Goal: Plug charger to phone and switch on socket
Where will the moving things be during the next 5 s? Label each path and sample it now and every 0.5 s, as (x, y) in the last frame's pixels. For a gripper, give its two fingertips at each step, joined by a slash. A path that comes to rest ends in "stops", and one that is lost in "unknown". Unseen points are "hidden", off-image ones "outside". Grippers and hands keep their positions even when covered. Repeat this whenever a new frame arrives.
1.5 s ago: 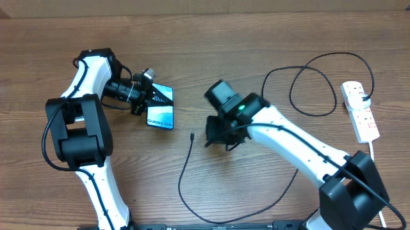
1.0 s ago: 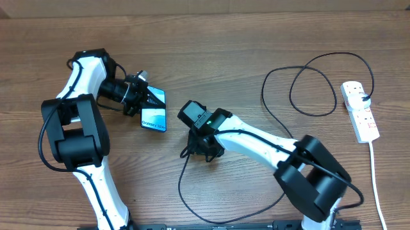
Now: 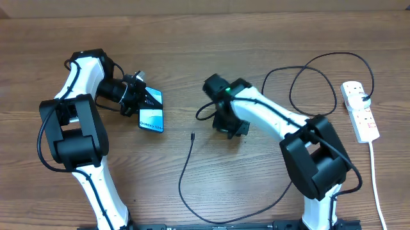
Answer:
Galaxy S24+ phone: (151, 110) (146, 109) (141, 109) (138, 109) (138, 109) (138, 109) (138, 109) (138, 107) (140, 100) (141, 93) (147, 89)
black charger cable plug: (193, 136) (203, 135) (213, 134) (218, 134) (217, 135) (216, 135) (215, 134) (213, 135) (204, 138) (176, 139) (168, 133)
robot's left gripper: (161, 108)/(161, 108) (149, 107)/(149, 107) (146, 107)/(146, 107) (146, 107)/(146, 107) (146, 107)/(146, 107) (146, 107)/(146, 107) (146, 107)/(146, 107) (146, 107)/(146, 106) (150, 97)/(150, 97) (152, 86)/(152, 86) (158, 81)/(158, 81)
robot's right gripper: (225, 131)/(233, 133) (186, 144)/(202, 144) (207, 141)/(211, 141) (212, 134)/(228, 138) (215, 138)/(219, 140) (215, 137)/(218, 138) (216, 136)/(216, 136) (214, 137)/(214, 137) (203, 140)/(203, 140) (178, 145)/(178, 145) (171, 139)/(171, 139)

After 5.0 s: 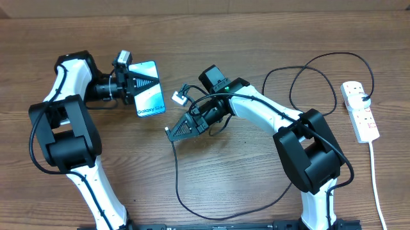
black charger cable plug: (168, 133) (165, 127) (162, 121) (161, 119) stops
robot's left gripper: (158, 81)/(158, 81) (162, 81)/(162, 80) (162, 81)/(162, 80) (163, 79)/(163, 79) (163, 79)/(163, 79) (164, 78)/(164, 78) stops
robot's right gripper: (171, 139)/(171, 139) (164, 129)/(164, 129) (163, 125)/(163, 125) (163, 125)/(163, 125) stops

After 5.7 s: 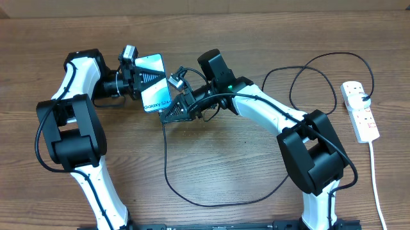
Galaxy S24+ phone: (153, 83) (153, 83) (153, 83) (153, 83) (155, 84) (159, 84) (151, 89) (136, 96) (134, 99) stops
black charger cable plug: (161, 115) (161, 115) (161, 115) (160, 114) (161, 115) (163, 116) (167, 118) (172, 119) (172, 120) (182, 122) (211, 125)
robot's left gripper: (166, 75)/(166, 75) (166, 75)/(166, 75) (166, 75)/(166, 75) (166, 75)/(166, 75) (167, 76)/(167, 76) (168, 76)/(168, 76) (168, 82)/(168, 82) (144, 94)/(144, 94) (138, 98)/(138, 98) stops
robot's right gripper: (161, 120)/(161, 120) (161, 119)/(161, 119) (161, 119)/(161, 119) (161, 118)/(161, 118) (160, 117)/(160, 117) (162, 118)/(162, 118) (176, 124)/(178, 125) (190, 129)/(203, 128) (169, 122)/(183, 119) (183, 132)/(197, 130) (201, 130)/(228, 131)

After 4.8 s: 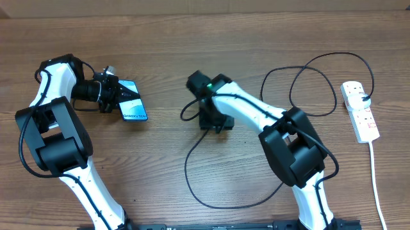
Galaxy S24+ phone: (131, 100) (131, 100) (131, 100) (131, 101) (131, 101) (133, 95) (138, 87) (144, 84) stops
black charger cable plug: (211, 125) (211, 126) (215, 121) (216, 122) (216, 123) (198, 120) (171, 112) (155, 115) (152, 113) stops
robot's left gripper: (138, 98)/(138, 98) (138, 98)/(139, 98) (138, 98)/(139, 98) (138, 98)/(139, 98) (138, 98)/(139, 98) (143, 91)/(143, 91) (145, 75)/(145, 75) (154, 75)/(154, 75) stops
robot's right gripper: (210, 127)/(224, 127) (205, 130)/(223, 132) (214, 119)/(223, 122) (217, 122)/(222, 123) (217, 124)/(218, 124) (198, 124)/(198, 124) (175, 119)/(175, 119) (159, 123)/(159, 123) (152, 119)/(152, 119) stops

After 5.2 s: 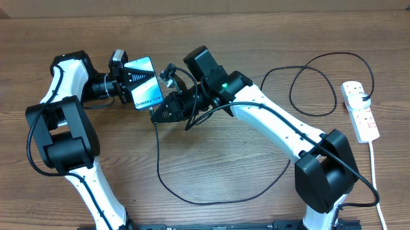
robot's left gripper: (154, 75)/(154, 75) (154, 75)/(154, 75) (154, 75)/(154, 75) (154, 74)/(154, 74) (154, 74)/(154, 74) (153, 74)/(153, 74) (150, 68)/(150, 68) stops
robot's right gripper: (154, 120)/(154, 120) (153, 120)/(153, 120) (154, 120)/(154, 120) (154, 119)/(154, 119) (153, 120)/(153, 120) (154, 127)/(154, 127) (161, 114)/(161, 114) (153, 122)/(153, 122) (153, 121)/(153, 121) (153, 121)/(153, 121) (156, 118)/(156, 118)

